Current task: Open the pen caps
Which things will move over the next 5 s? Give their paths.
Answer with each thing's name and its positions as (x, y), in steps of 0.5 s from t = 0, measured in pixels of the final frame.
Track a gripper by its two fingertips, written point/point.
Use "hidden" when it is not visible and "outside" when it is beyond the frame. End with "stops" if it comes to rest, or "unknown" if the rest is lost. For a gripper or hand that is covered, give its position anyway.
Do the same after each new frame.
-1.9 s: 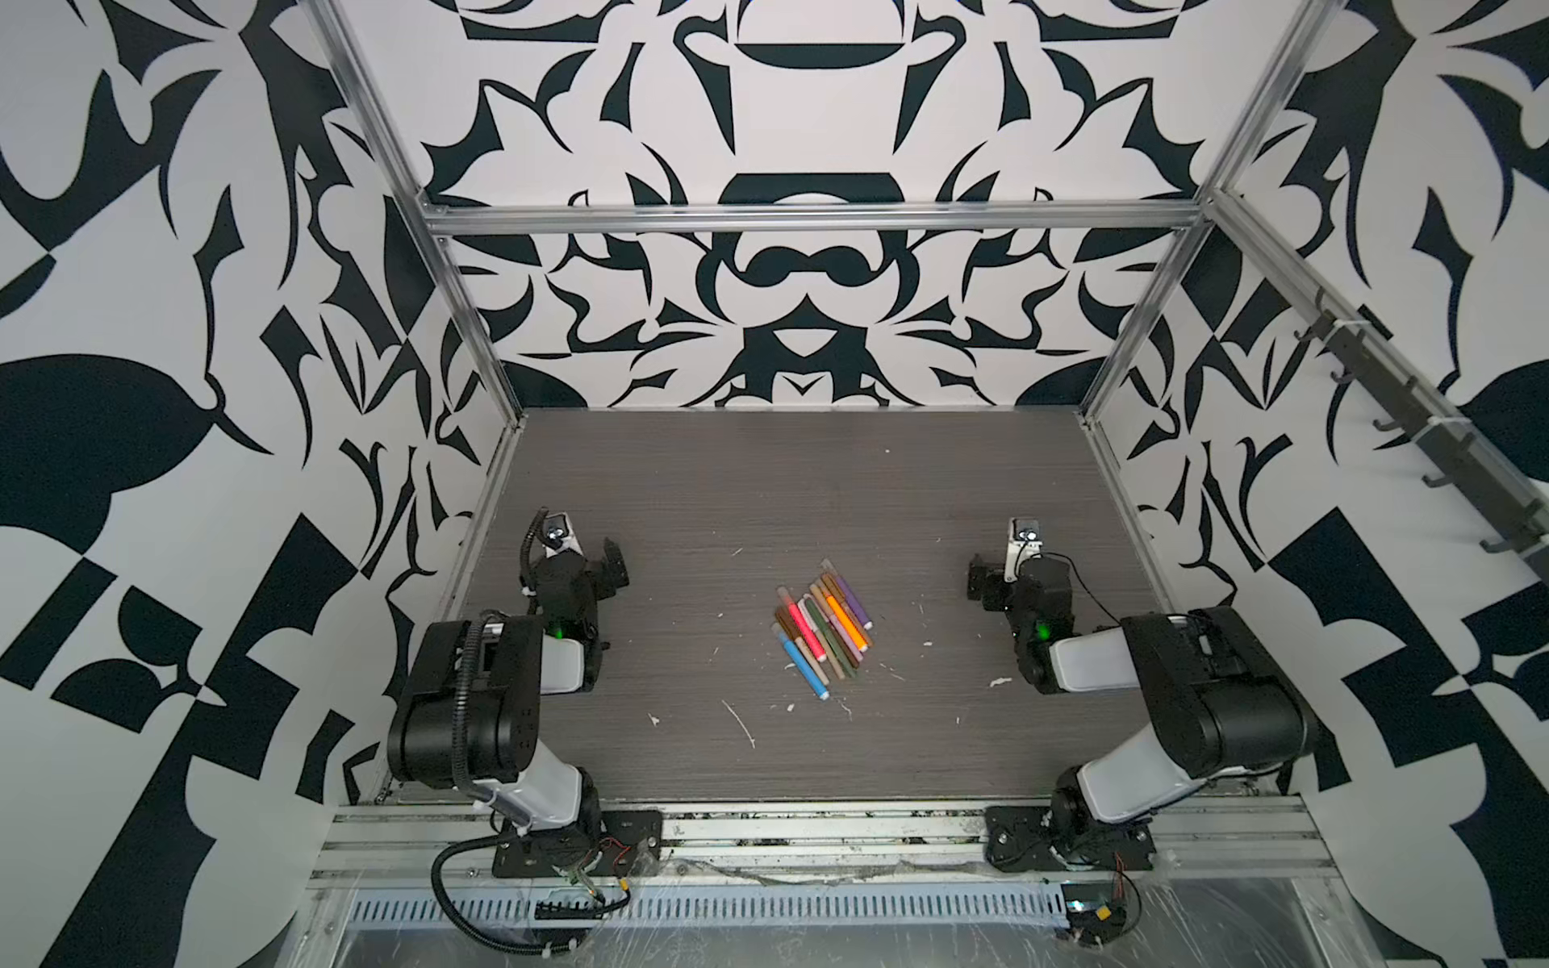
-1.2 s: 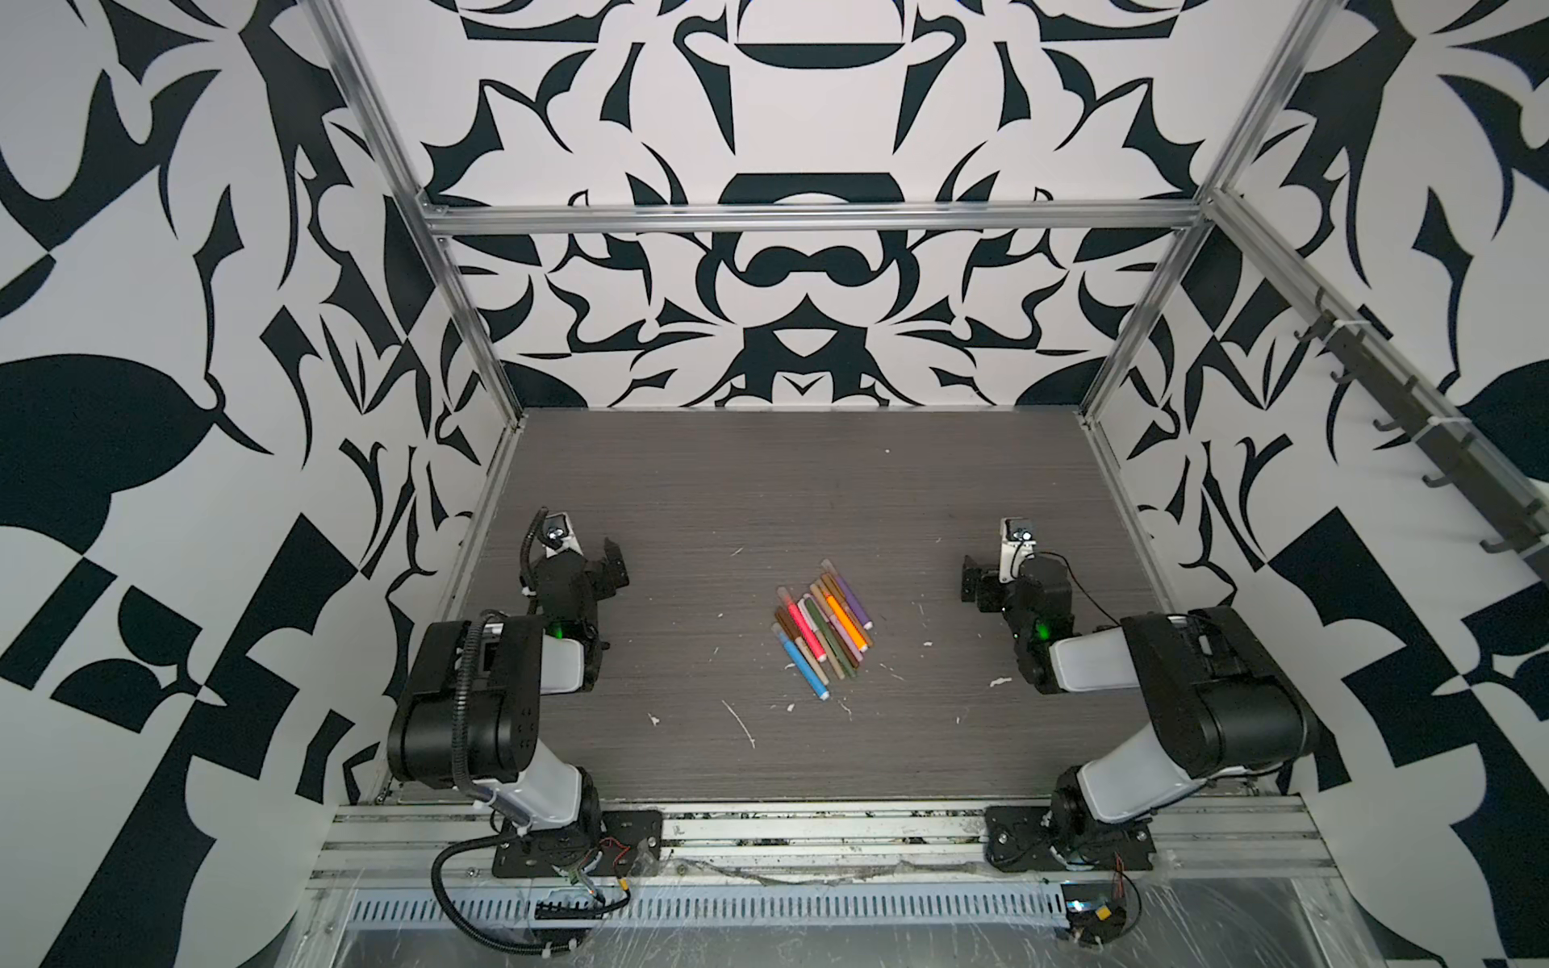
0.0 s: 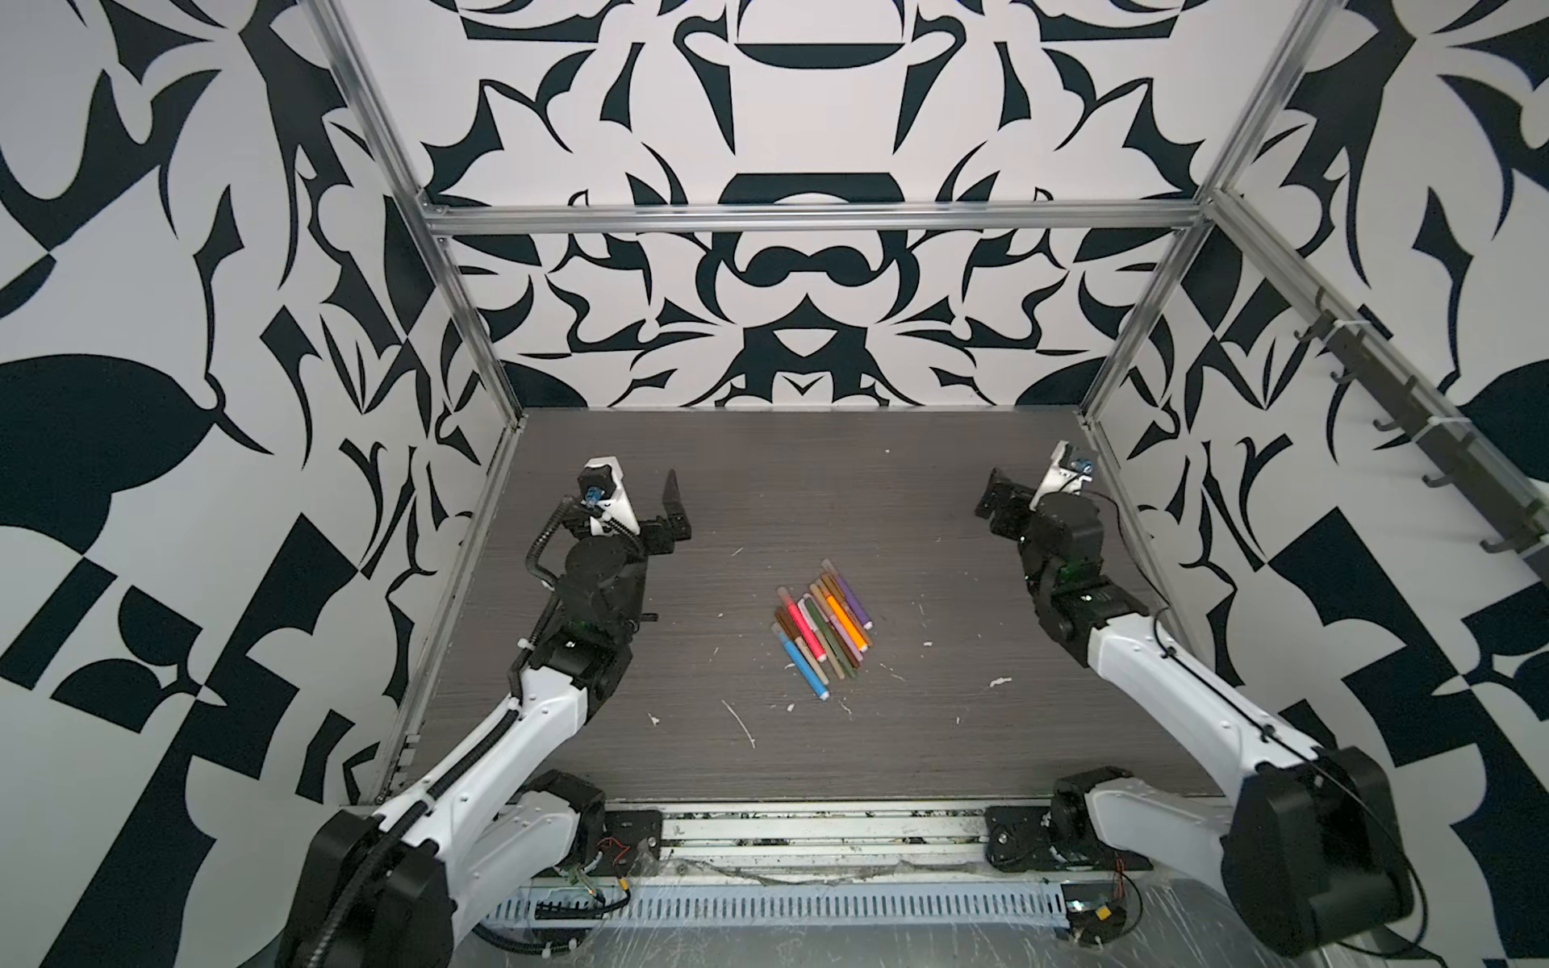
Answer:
robot's left gripper: (604, 482)/(674, 475) (668, 573)/(732, 567) (662, 597)/(723, 589) stops
robot's right gripper: (992, 475)/(1054, 494) (851, 609)/(880, 600) (848, 633)/(858, 630) (865, 608)/(872, 606) (864, 613)/(874, 610) (861, 612)/(874, 610) (857, 610)/(870, 607) (856, 616)/(883, 609) (852, 617)/(905, 605) (871, 612)/(907, 605) (873, 607)/(882, 605)

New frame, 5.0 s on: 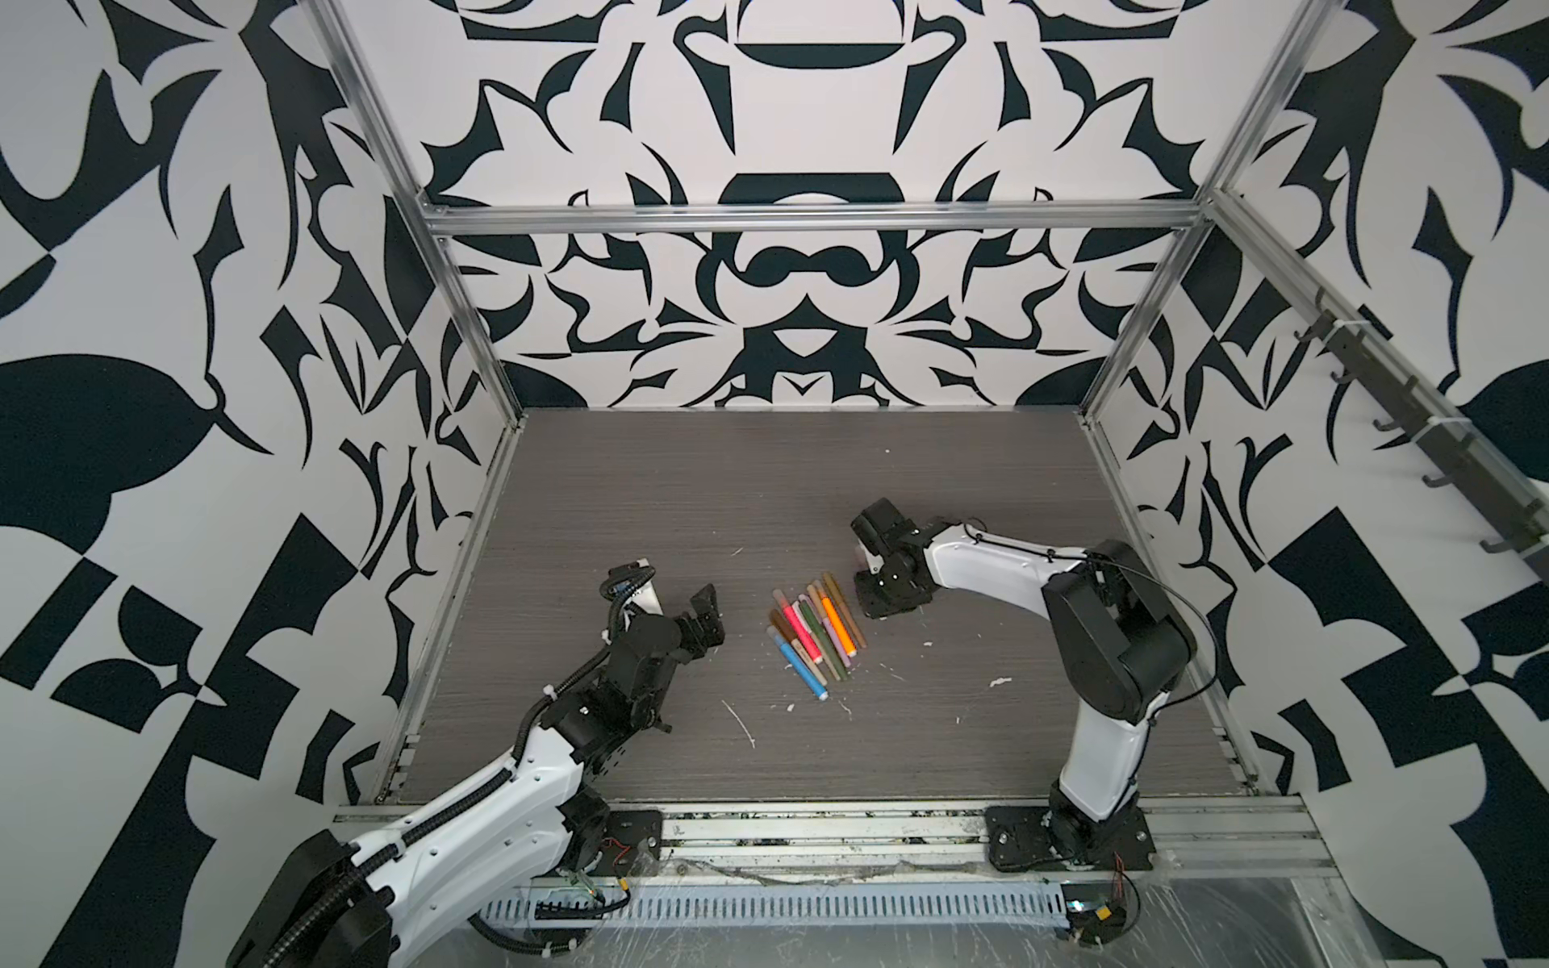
purple pen: hidden hidden (857, 605) (857, 605) (857, 609) (857, 617) (863, 625) (887, 625) (902, 613) stops
translucent cap of purple pen: hidden hidden (845, 571) (845, 571) (846, 571) (845, 575) (791, 499) (750, 506) hidden hidden hidden
robot's left gripper: (652, 604)/(711, 588) (712, 580)/(768, 571) (819, 584)/(845, 573) (845, 575)/(854, 569) (853, 569)/(858, 566) (852, 572)/(857, 569) (833, 547)/(838, 543) (743, 500)/(749, 496) (756, 540)/(764, 539) stops
robot's right gripper: (872, 607)/(883, 605) (883, 605)/(890, 603) (864, 633)/(870, 631) (858, 634)/(863, 632) (844, 628)/(868, 622) (841, 622)/(856, 619) (838, 608)/(843, 607) (878, 641)/(884, 641) (894, 619)/(901, 618) stops

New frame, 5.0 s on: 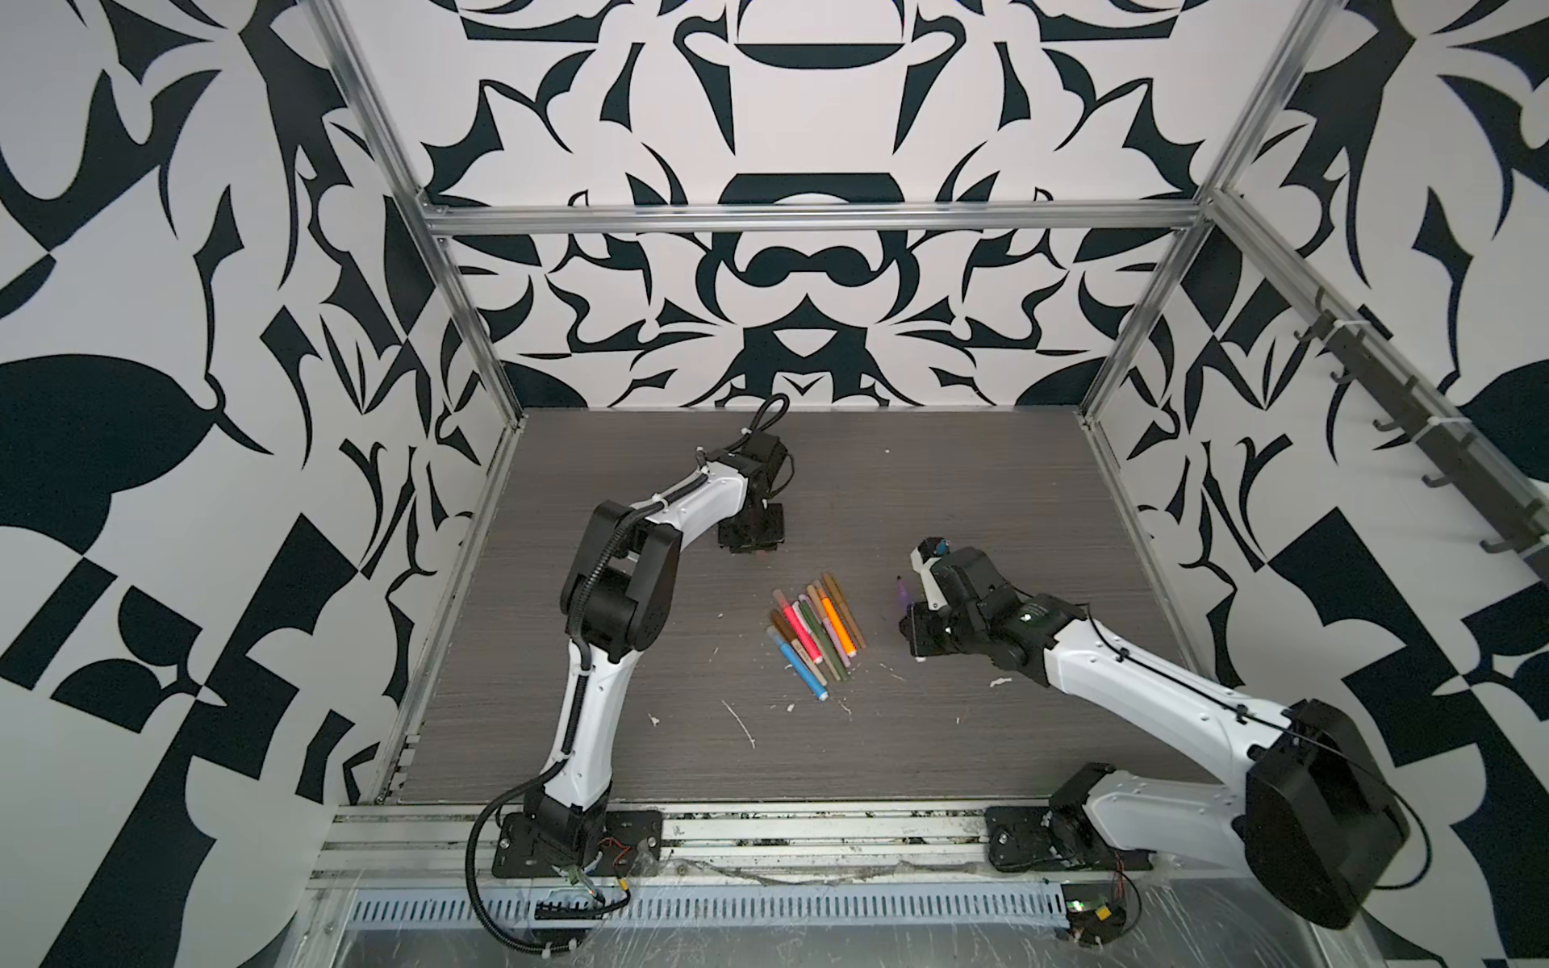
purple pen: (910, 617) (902, 595) (884, 557) (872, 535) stops
robot's left gripper: (753, 548)/(771, 547) (751, 554)/(770, 552) (697, 591)/(718, 590) (693, 618)/(716, 618) (693, 621)/(716, 622) (693, 620)/(716, 622) (693, 619)/(716, 622) (692, 619)/(720, 622) (706, 619)/(735, 620) (726, 661)/(757, 665) (709, 625)/(763, 632)
robot's right gripper: (902, 627)/(909, 626) (892, 596)/(899, 596) (867, 542)/(874, 542) (864, 539)/(871, 538) (863, 539)/(870, 539) (863, 536)/(870, 535) (860, 537)/(870, 536) (854, 538)/(875, 535) (874, 552)/(899, 550) (854, 661)/(877, 656) (827, 627)/(849, 621)

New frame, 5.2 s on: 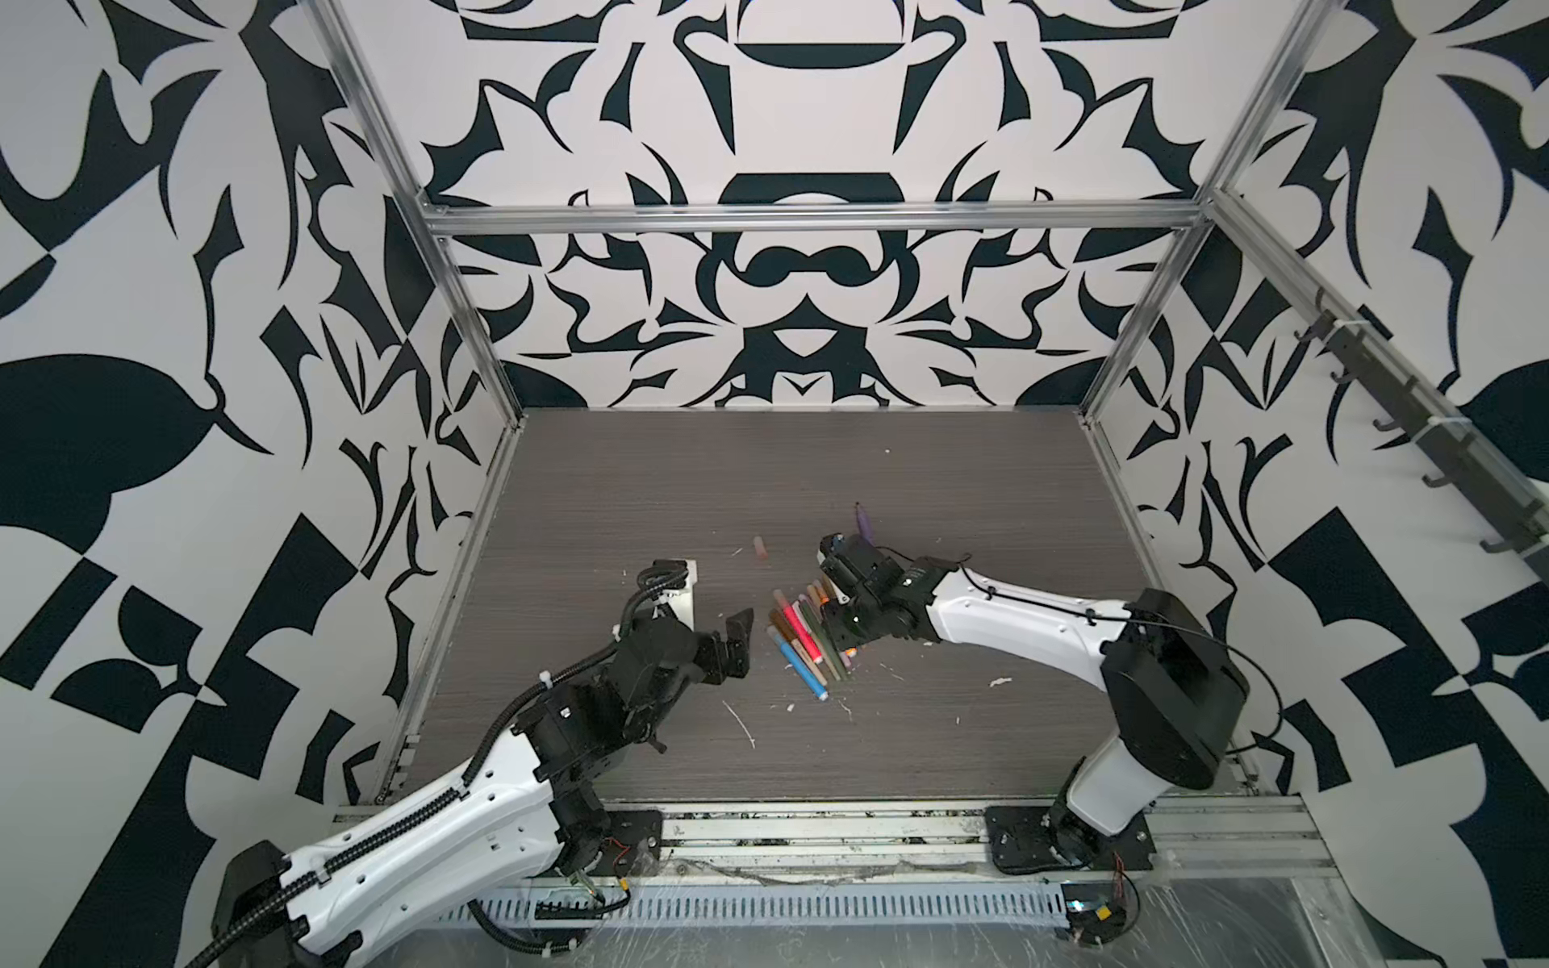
orange pen: (835, 622) (835, 622) (837, 620) (840, 617) (840, 617) (837, 605) (818, 605) (782, 624) (760, 618) stops
translucent cap of orange pen: (816, 590) (816, 590) (818, 588) (823, 586) (823, 586) (823, 574) (816, 573) (783, 596) (738, 590) hidden hidden
robot's left gripper: (686, 607)/(751, 613) (684, 594)/(746, 597) (663, 594)/(717, 585) (669, 595)/(720, 587) (669, 596)/(721, 588) (681, 589)/(733, 581) (758, 560)/(801, 544) (805, 569)/(829, 553) (744, 552)/(770, 532) (684, 577)/(713, 556) (668, 586)/(703, 567)
robot's right gripper: (828, 627)/(849, 619) (839, 626)/(856, 620) (836, 634)/(850, 630) (839, 636)/(850, 633) (839, 635)/(849, 632) (838, 623)/(845, 621) (838, 616)/(844, 615) (840, 612)/(844, 611) (832, 628)/(842, 626) (758, 604)/(775, 598) (734, 601)/(751, 593)

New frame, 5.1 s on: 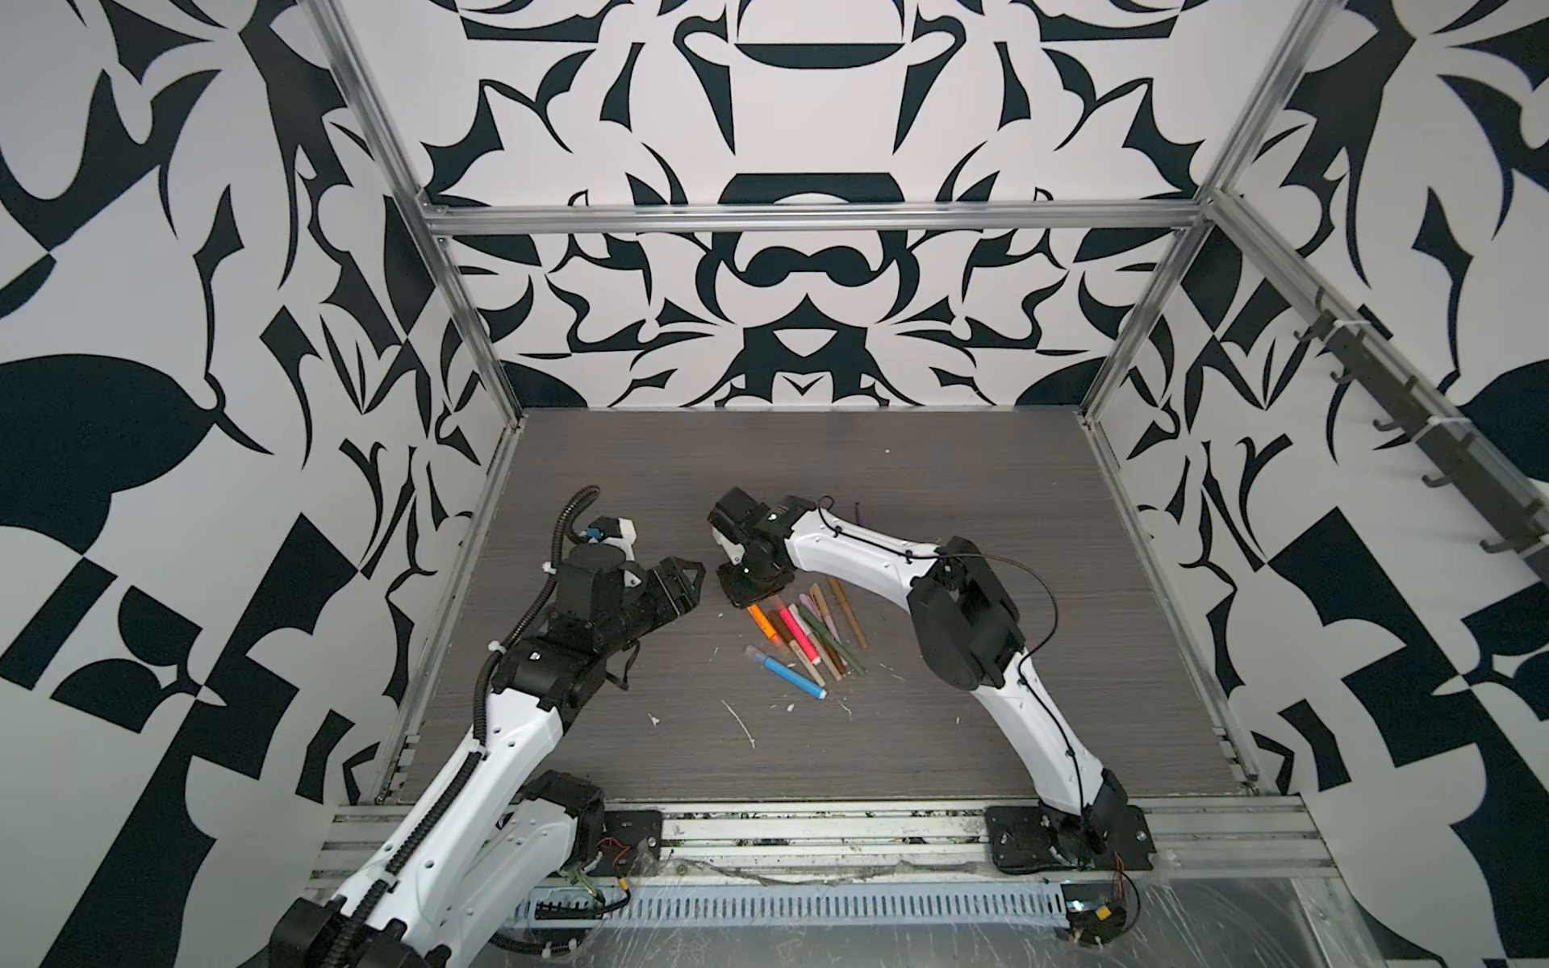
orange pen: (762, 622) (772, 600) (810, 572) (864, 568) (917, 564) (917, 569) (910, 635) hidden hidden hidden (934, 740)
translucent cap of orange pen: hidden hidden hidden hidden (932, 532) (938, 548) (937, 633) hidden hidden hidden hidden
robot's left gripper: (668, 587)/(702, 568) (665, 591)/(700, 573) (734, 588)/(760, 571) (904, 569)/(926, 581) (906, 587)/(918, 597) (886, 590)/(893, 599) (868, 625)/(868, 635) (889, 694)/(880, 701) (916, 706)/(906, 711) (934, 695)/(900, 715) (931, 611)/(923, 662)
robot's right gripper: (732, 601)/(747, 594) (738, 590)/(746, 587) (851, 514)/(859, 514) (909, 528)/(916, 531) (926, 528)/(933, 531) (939, 540)/(967, 548) (1001, 601)/(1034, 611) (977, 622)/(1007, 635) (972, 624)/(1000, 637) (970, 627)/(999, 641) (923, 687)/(950, 692)

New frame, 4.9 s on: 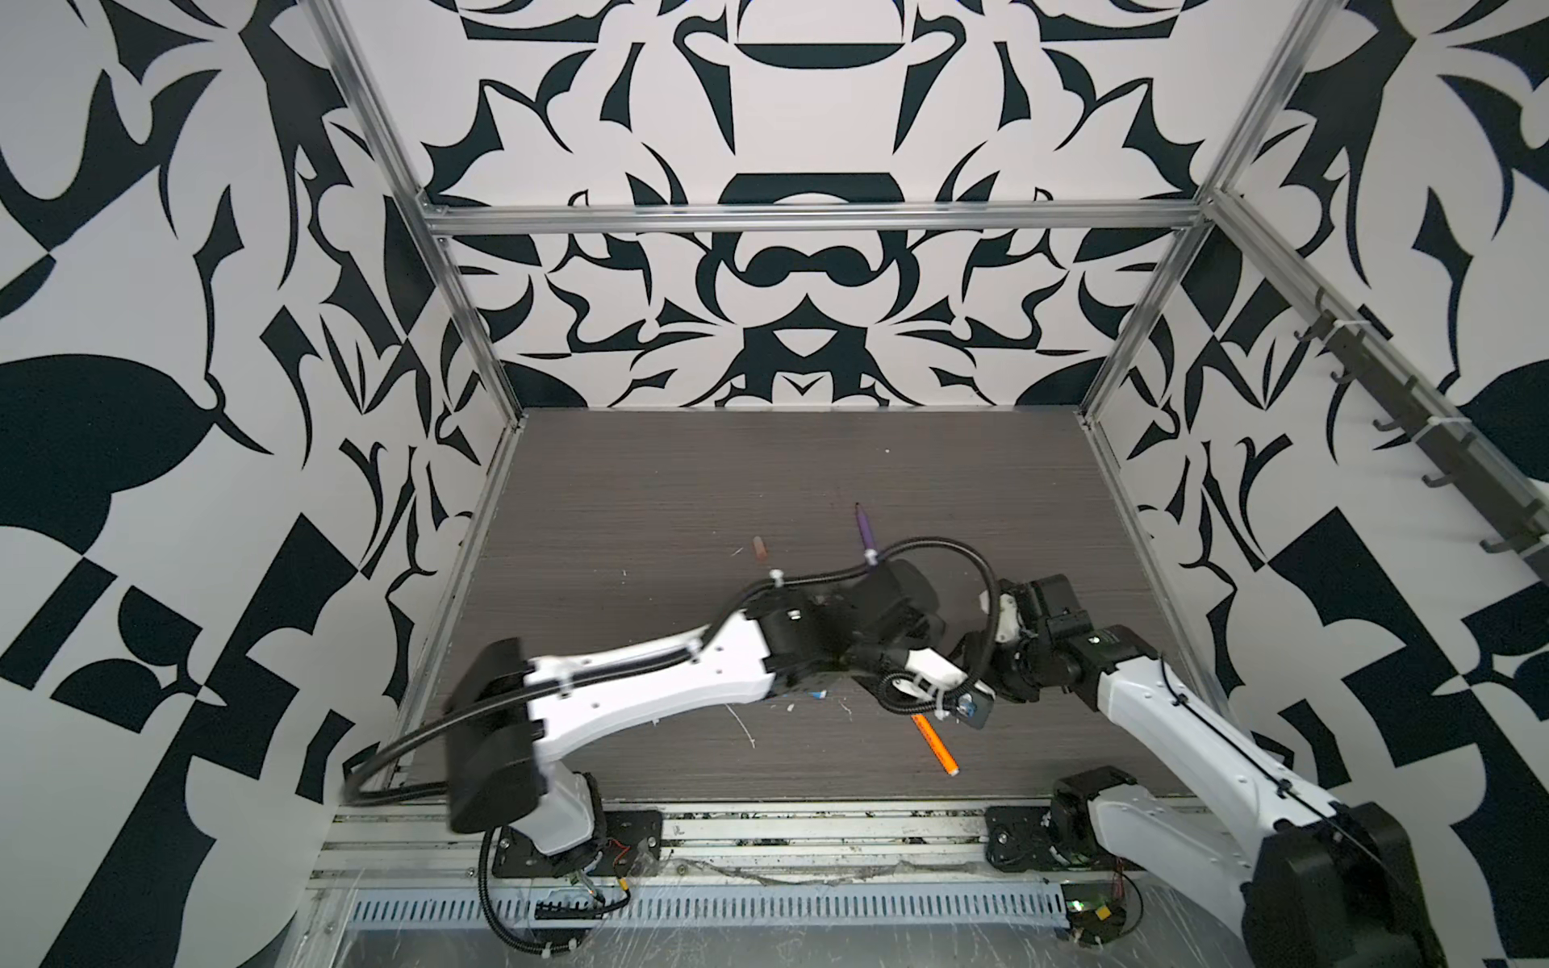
orange pen: (934, 741) (933, 739) (932, 736) (913, 722) (881, 700) (859, 684) (856, 679) (859, 678) (862, 678) (885, 661) (913, 549)
translucent cap of orange pen: hidden hidden (903, 692) (888, 678) (862, 655) (845, 638) (844, 633) (847, 631) (831, 608) (723, 478) (733, 537)
robot's left gripper: (950, 638)/(928, 680) (779, 612)/(810, 641) (734, 615)/(773, 636) (727, 608)/(779, 625) (775, 614)/(818, 618) (832, 631)/(851, 621) (848, 631)/(854, 627) (852, 631)/(859, 628) (847, 623)/(853, 620) (726, 472)/(732, 467) (727, 534)/(734, 530)
robot's right gripper: (942, 666)/(969, 677) (920, 740)/(944, 737) (934, 752)/(958, 748) (936, 743)/(945, 742) (886, 726)/(893, 725) (855, 704)/(861, 702) (854, 700)/(861, 698) (855, 695)/(868, 692) (851, 693)/(856, 692) (880, 678)/(887, 678) (899, 554)/(905, 555)

